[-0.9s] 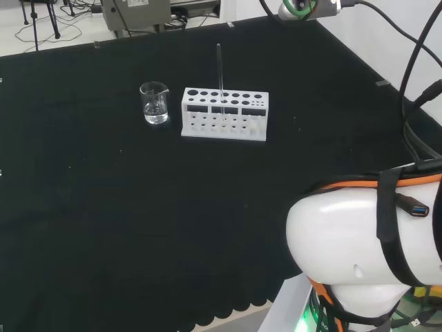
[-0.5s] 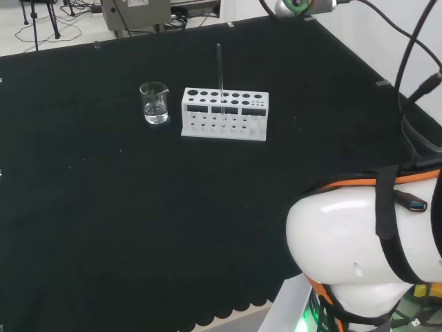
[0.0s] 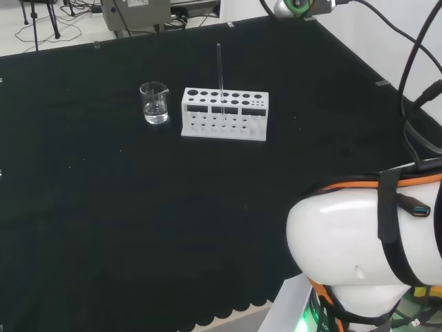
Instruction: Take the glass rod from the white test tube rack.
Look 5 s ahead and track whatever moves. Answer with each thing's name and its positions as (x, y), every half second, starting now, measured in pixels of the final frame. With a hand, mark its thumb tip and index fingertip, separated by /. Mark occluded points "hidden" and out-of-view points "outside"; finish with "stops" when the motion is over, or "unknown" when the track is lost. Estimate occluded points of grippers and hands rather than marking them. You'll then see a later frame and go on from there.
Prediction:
white robot hand: outside outside (212, 5)/(202, 2) outside (207, 10)/(196, 7) (215, 24)/(205, 19) (218, 35)/(208, 30) (218, 39)/(208, 35) (218, 43)/(208, 39) (219, 52)/(211, 49) (220, 65)/(212, 63)

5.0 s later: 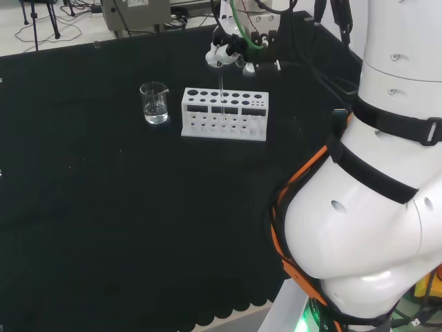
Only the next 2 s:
clear glass rod: (221, 86) (221, 86) (224, 80) (220, 60) (215, 39)
white robot hand: (220, 65)/(212, 63) (222, 65)/(215, 63) (224, 57)/(218, 56) (220, 33)/(214, 31) (216, 8)/(210, 6)

